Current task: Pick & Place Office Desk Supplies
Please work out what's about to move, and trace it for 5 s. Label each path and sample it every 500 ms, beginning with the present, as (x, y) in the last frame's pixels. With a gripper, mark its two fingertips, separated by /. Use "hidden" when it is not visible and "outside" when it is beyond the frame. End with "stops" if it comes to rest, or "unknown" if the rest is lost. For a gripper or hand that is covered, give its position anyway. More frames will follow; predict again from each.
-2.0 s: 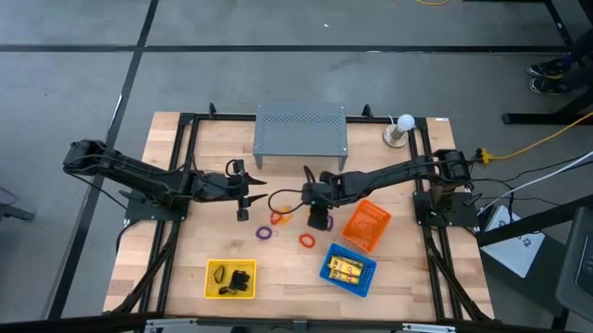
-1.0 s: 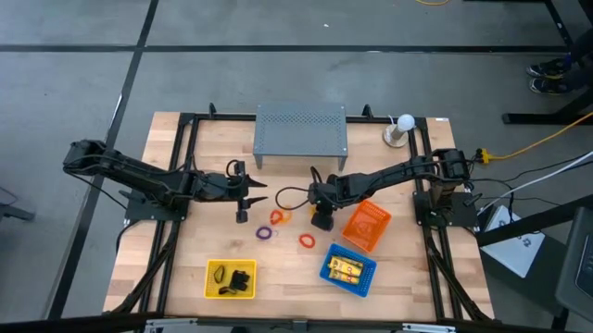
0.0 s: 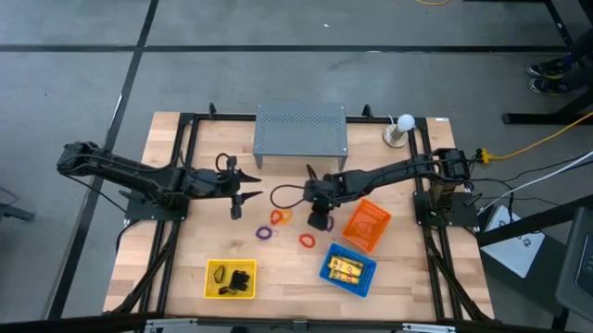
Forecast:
orange hair tie: (314, 210) (314, 210) hidden hidden hidden hidden hidden hidden hidden (362, 223) (362, 223)
robot's left gripper: (262, 179)/(263, 189) (262, 181)/(263, 191) (262, 182)/(263, 192) (261, 180)/(262, 190) (248, 174)/(250, 184) (246, 177)/(248, 186) (245, 186)/(246, 195) stops
robot's right gripper: (314, 209)/(315, 205) (317, 210)/(322, 201) (319, 205)/(319, 203) (316, 202)/(316, 201) (331, 193)/(331, 192) (361, 208)/(361, 207) (365, 219)/(367, 217) (344, 224)/(350, 213) (313, 233)/(317, 222) (309, 241)/(312, 229) (310, 228)/(310, 228)

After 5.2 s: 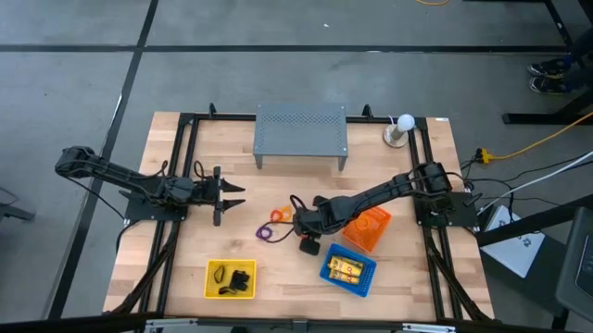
red hair tie: (305, 235) (297, 216) (327, 210) (359, 222) (359, 223) hidden hidden (366, 222) stops
robot's right gripper: (307, 226)/(307, 225) (298, 211)/(299, 211) (337, 204)/(337, 204) (367, 212)/(367, 212) (369, 219)/(370, 218) (364, 215)/(371, 208) (329, 209)/(336, 199) (320, 217)/(324, 207) (325, 219)/(328, 210) (327, 218)/(331, 210) (327, 213)/(328, 212)

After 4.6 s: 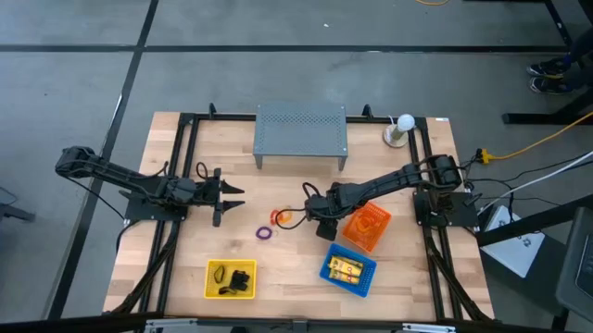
robot's right gripper: (328, 218)/(331, 209) (325, 212)/(325, 211) (315, 199)/(315, 199) (343, 199)/(343, 199) (363, 217)/(363, 217) (370, 221)/(370, 221) (368, 227)/(375, 218) (334, 212)/(341, 201) (293, 229)/(294, 217) (276, 240)/(275, 229) (272, 241)/(271, 231)

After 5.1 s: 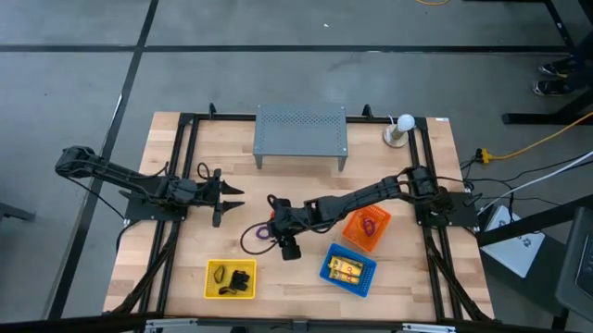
robot's right gripper: (271, 241)/(270, 230) (269, 238)/(267, 228) (270, 242)/(268, 232) (269, 234)/(269, 233) (262, 226)/(262, 226) (308, 211)/(308, 211) (349, 217)/(349, 216) (365, 225)/(366, 224) (361, 229)/(367, 216) (326, 214)/(334, 201) (300, 218)/(304, 206)

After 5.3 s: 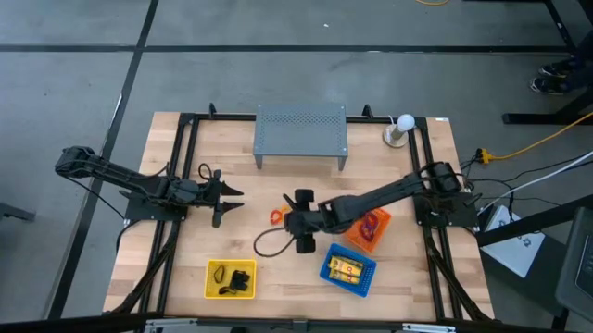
robot's right gripper: (290, 226)/(290, 214) (287, 226)/(286, 214) (287, 225)/(286, 214) (286, 224)/(286, 224) (293, 227)/(293, 227) (286, 231)/(286, 226) (286, 229)/(285, 221) (286, 231)/(285, 224) (286, 230)/(285, 229) (309, 233)/(309, 232) (329, 224)/(329, 224)

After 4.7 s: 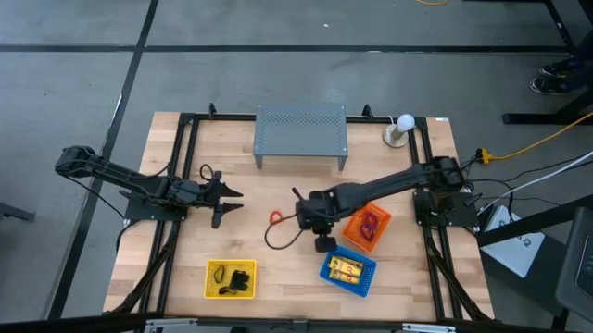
red hair tie: (276, 217) (276, 217) (276, 217) (276, 217) (276, 217) (276, 217) (276, 217) (276, 219) (278, 213) hidden (329, 193)
robot's right gripper: (314, 229)/(314, 229) (337, 228)/(337, 228) (358, 231)/(358, 231) (358, 228)/(361, 222) (339, 226)/(345, 212) (295, 219)/(300, 205) (278, 218)/(283, 205) (276, 219)/(280, 208) (280, 209)/(280, 208) (281, 192)/(281, 192) (319, 185)/(320, 184)

